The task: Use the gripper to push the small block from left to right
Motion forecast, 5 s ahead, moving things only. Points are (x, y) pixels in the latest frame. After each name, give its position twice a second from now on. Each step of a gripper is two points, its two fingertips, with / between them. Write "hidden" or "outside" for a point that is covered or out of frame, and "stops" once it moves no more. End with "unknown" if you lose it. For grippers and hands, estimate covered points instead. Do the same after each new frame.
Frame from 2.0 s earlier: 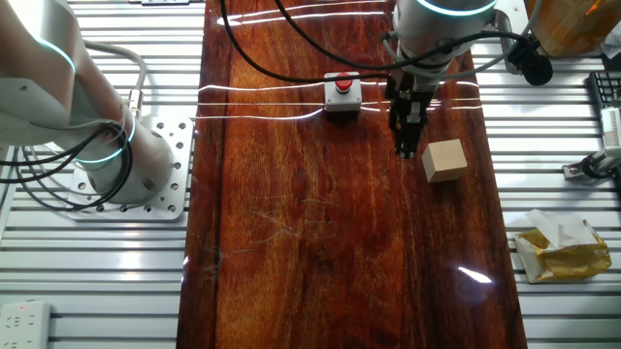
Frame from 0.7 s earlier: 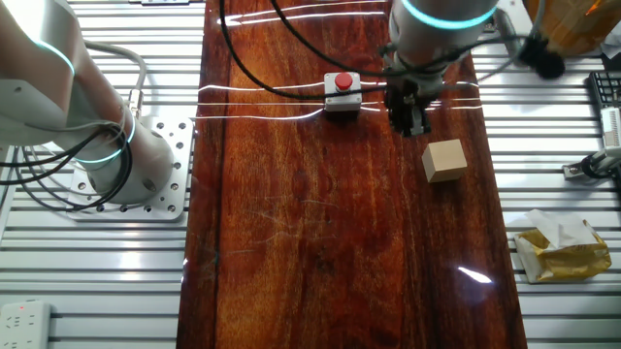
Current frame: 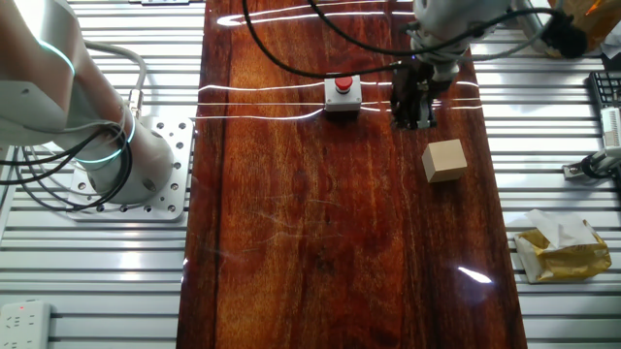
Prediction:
gripper: (395, 128)/(395, 128) (395, 128)/(395, 128) (405, 129)/(405, 129) (450, 134)/(450, 134) (488, 142)/(488, 142) (488, 152)/(488, 152) (489, 156)/(489, 156) (485, 163)/(485, 163) (479, 165)/(479, 165) (464, 169)/(464, 169) (463, 167)/(463, 167)

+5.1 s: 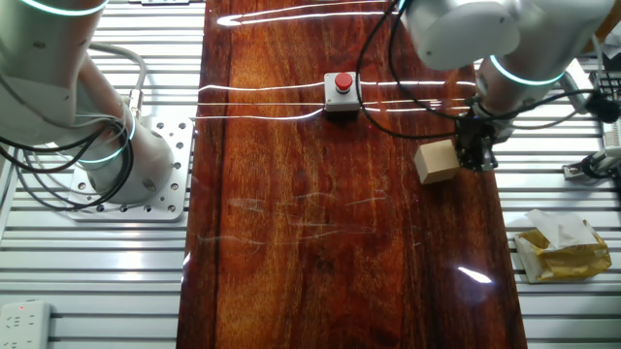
small wooden block: (437, 162) (431, 163) (422, 164) (422, 164) (415, 164) (405, 165) (404, 165) (404, 165) (404, 165) (393, 166) (384, 166)
gripper: (460, 167)/(460, 167) (454, 167)/(454, 167) (446, 168)/(446, 168) (445, 167)/(445, 167) (429, 169)/(429, 169) (428, 169)/(428, 169) (426, 170)/(426, 170) (427, 171)/(427, 171) (423, 172)/(423, 172) (412, 173)/(412, 173) (402, 174)/(402, 174)

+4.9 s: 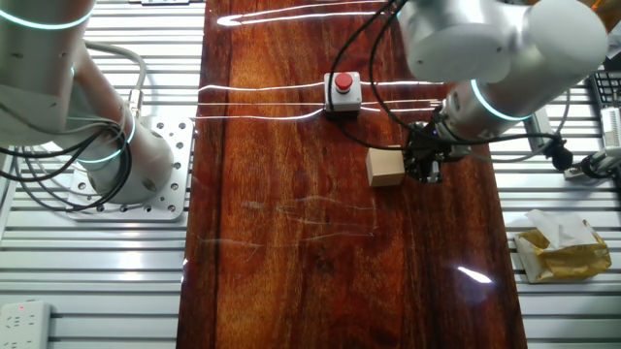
small wooden block: (385, 166) (380, 167) (379, 167) (379, 167) (377, 167) (375, 167) (370, 167) (364, 167) (358, 167) (352, 168) (347, 168)
gripper: (403, 174)/(403, 174) (400, 174)/(400, 174) (399, 174)/(399, 174) (399, 174)/(399, 174) (397, 173)/(397, 173) (396, 173)/(396, 173) (390, 173)/(390, 173) (382, 173)/(382, 173) (377, 173)/(377, 173) (372, 172)/(372, 172) (366, 171)/(366, 171)

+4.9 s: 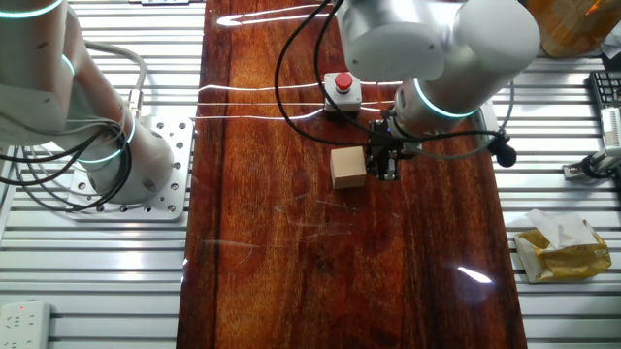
small wooden block: (348, 168) (343, 168) (339, 168) (334, 168) (331, 168) (327, 169) (321, 173) stops
gripper: (368, 172)/(368, 172) (363, 171)/(363, 171) (360, 170)/(360, 170) (354, 169)/(354, 169) (351, 168)/(351, 168) (349, 168)/(349, 168) (343, 179)/(343, 179) stops

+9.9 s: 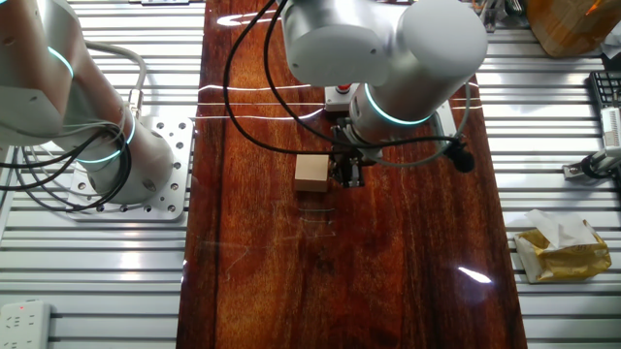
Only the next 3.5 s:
gripper: (334, 177)/(334, 177) (334, 179)/(334, 179) (333, 179)/(333, 179) (340, 178)/(340, 178) (360, 178)/(360, 178) (406, 164)/(406, 164) (412, 144)/(412, 144) (412, 139)/(412, 139)

